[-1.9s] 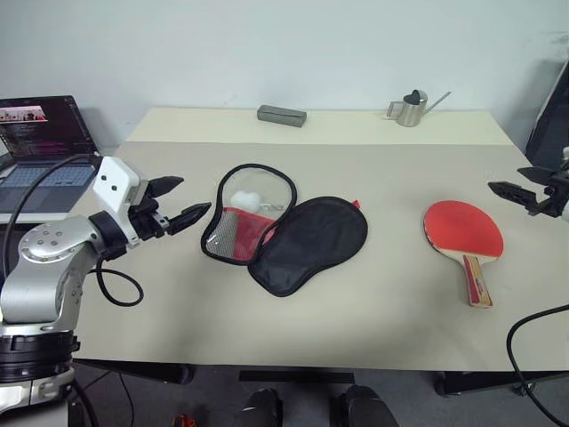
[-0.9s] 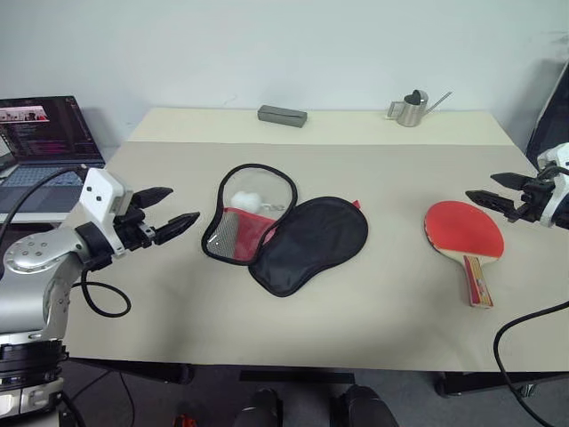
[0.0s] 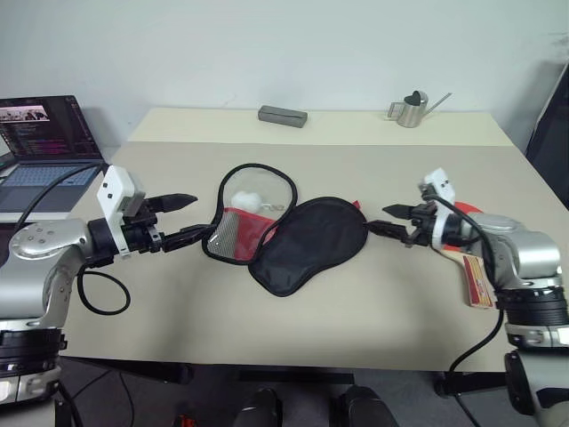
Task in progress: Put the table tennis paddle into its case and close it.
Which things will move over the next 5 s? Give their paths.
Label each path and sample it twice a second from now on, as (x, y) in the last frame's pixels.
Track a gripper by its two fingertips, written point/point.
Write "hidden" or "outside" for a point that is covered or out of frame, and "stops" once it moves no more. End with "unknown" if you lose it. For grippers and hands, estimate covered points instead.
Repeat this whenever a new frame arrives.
red table tennis paddle: (465, 242) (465, 242) (465, 242) (462, 242) (458, 241) (453, 239) stops
black and red paddle case: (281, 230) (281, 230) (281, 230) (279, 230) (280, 230) (282, 229) (289, 228) (295, 223) stops
left gripper: (198, 198)/(217, 226) (210, 198)/(227, 226) (214, 198)/(230, 226) (214, 197)/(230, 225) (213, 200)/(230, 228) (212, 203)/(229, 231) (212, 206)/(229, 233) (215, 206)/(231, 234) (217, 206)/(234, 233) (221, 204)/(238, 231) (230, 189)/(246, 218)
right gripper: (382, 209)/(363, 224) (379, 216)/(357, 228) (367, 230)/(346, 241) (342, 246)/(336, 246) (345, 245)/(339, 244) (347, 243)/(342, 241) (357, 235)/(353, 233) (362, 214)/(359, 212) (361, 200)/(358, 202) (361, 179)/(351, 185) (388, 179)/(365, 189)

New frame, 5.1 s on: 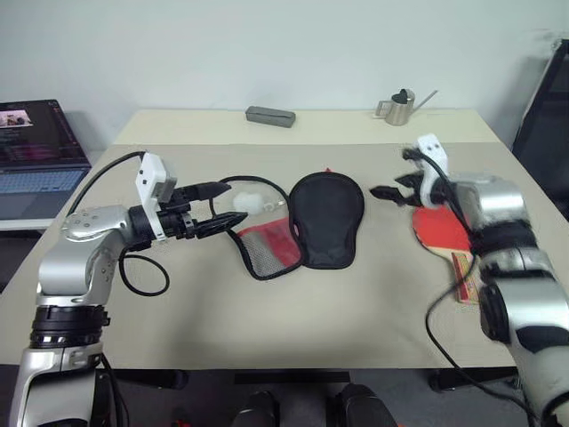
red table tennis paddle: (453, 238) (459, 241) (460, 242) (455, 242) (441, 238) (437, 223) (378, 197) (339, 207) (327, 211) stops
left gripper: (232, 186)/(248, 214) (259, 190)/(270, 220) (286, 195)/(291, 228) (286, 197)/(291, 231) (266, 195)/(275, 226) (237, 192)/(252, 219) (227, 189)/(243, 215) stops
right gripper: (395, 180)/(369, 190) (449, 215)/(415, 239) (475, 251)/(443, 265) (468, 261)/(439, 271) (454, 262)/(440, 266) (447, 249)/(434, 253) (391, 225)/(379, 228) (356, 231)/(343, 235) (344, 236)/(333, 238) (341, 234)/(330, 237) (346, 224)/(322, 229)

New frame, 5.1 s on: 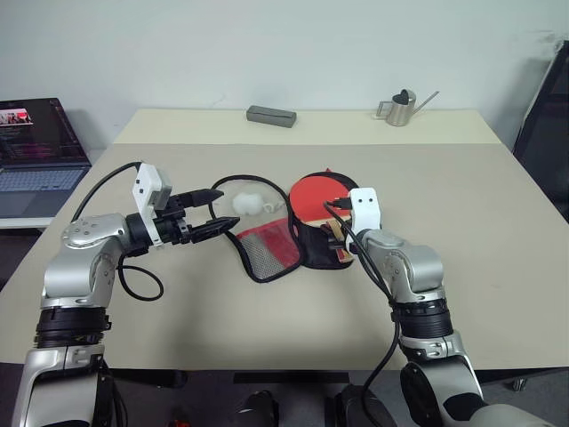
black and red paddle case: (291, 223) (291, 223) (291, 223) (293, 223) (290, 223) (286, 223) (287, 223) (288, 223) (290, 222) (297, 218) (321, 212)
left gripper: (224, 193)/(240, 219) (221, 194)/(237, 220) (238, 197)/(252, 227) (247, 204)/(258, 235) (247, 214)/(255, 246) (245, 222)/(252, 255) (218, 211)/(233, 238) (181, 219)/(201, 240) (205, 212)/(224, 231) (238, 199)/(257, 218) (286, 185)/(300, 205)
right gripper: (348, 222)/(320, 227) (350, 218)/(322, 228) (371, 235)/(366, 238) (361, 248)/(358, 251) (353, 252)/(349, 255) (342, 258)/(339, 261) (352, 228)/(349, 231) (349, 210)/(348, 213) (352, 206)/(350, 210) (355, 201)/(354, 205) (362, 204)/(361, 207)

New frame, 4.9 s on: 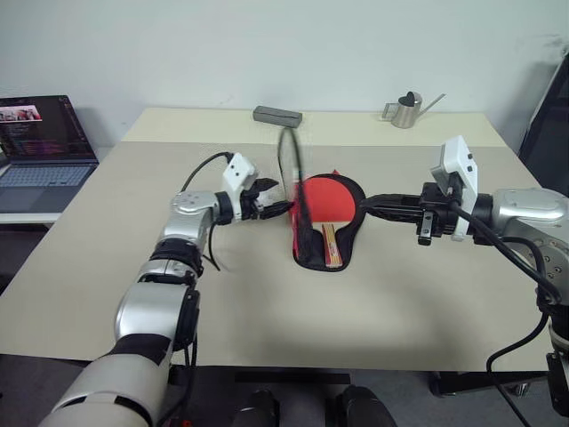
red table tennis paddle: (325, 212) (325, 212) (326, 212) (324, 212) (323, 212) (322, 212) (322, 212) (325, 211) (350, 219) (353, 238) (338, 265)
black and red paddle case: (320, 211) (327, 217) (327, 217) (325, 217) (325, 217) (324, 217) (323, 217) (326, 216) (352, 225) (355, 244) (340, 271)
white plush zipper charm: (254, 201) hidden (256, 200) (253, 201) (252, 201) (252, 201) (252, 201) (254, 200) (273, 200) (276, 202) (281, 204)
left gripper: (279, 182)/(294, 203) (311, 194)/(325, 216) (260, 186)/(276, 207) (228, 183)/(244, 206) (217, 181)/(236, 201) (221, 182)/(240, 203) (222, 183)/(241, 204) (218, 190)/(237, 210) (217, 198)/(236, 218) (245, 233)/(255, 260) (263, 278)/(262, 315)
right gripper: (361, 203)/(360, 206) (365, 206)/(364, 210) (368, 204)/(351, 219) (372, 209)/(349, 218) (350, 227)/(342, 222) (340, 231)/(332, 224) (339, 231)/(332, 225) (342, 230)/(337, 227) (366, 240)/(361, 238) (369, 262)/(365, 260) (359, 289)/(355, 287)

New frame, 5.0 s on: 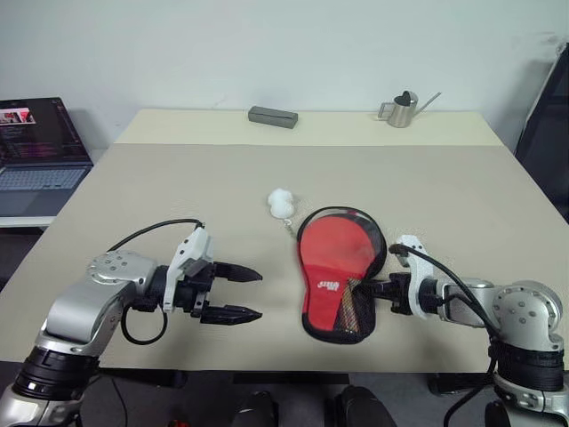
red table tennis paddle: (338, 265) (332, 283) stops
black and red paddle case: (340, 271) (333, 291) stops
white plush zipper charm: (281, 204) (285, 217) (289, 216) stops
left gripper: (263, 278)/(262, 315) (263, 294)/(260, 334) (264, 292)/(261, 331) (267, 292)/(265, 331) (263, 276)/(266, 312) (238, 228)/(253, 254) (228, 211)/(247, 235) (226, 210)/(244, 233) (234, 195)/(253, 217) stops
right gripper: (359, 289)/(355, 287) (354, 309)/(349, 307) (357, 298)/(349, 290) (367, 274)/(360, 269) (367, 246)/(355, 253) (324, 229)/(315, 247) (318, 235)/(306, 262) (322, 240)/(309, 270) stops

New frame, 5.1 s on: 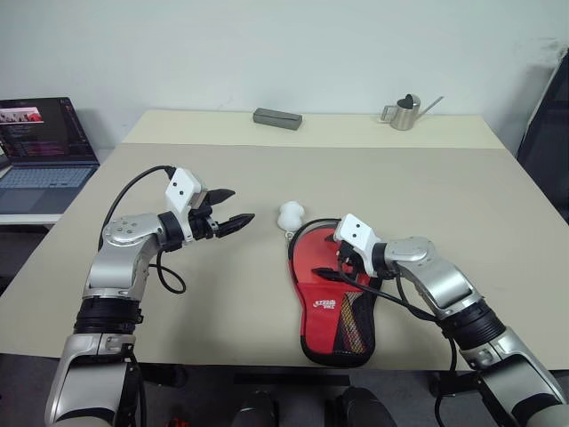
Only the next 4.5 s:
left gripper: (236, 191)/(255, 214) (248, 195)/(267, 213) (255, 202)/(273, 218) (251, 211)/(266, 234) (248, 216)/(261, 243) (246, 212)/(260, 238) (255, 201)/(273, 222) (274, 202)/(295, 221) (283, 215)/(299, 231) (292, 224)/(295, 227)
right gripper: (325, 238)/(311, 270) (328, 241)/(314, 273) (327, 243)/(314, 276) (319, 245)/(307, 278) (315, 229)/(302, 262) (322, 244)/(310, 274) (323, 246)/(310, 275) (322, 246)/(307, 273) (322, 244)/(305, 271) (321, 238)/(301, 263)

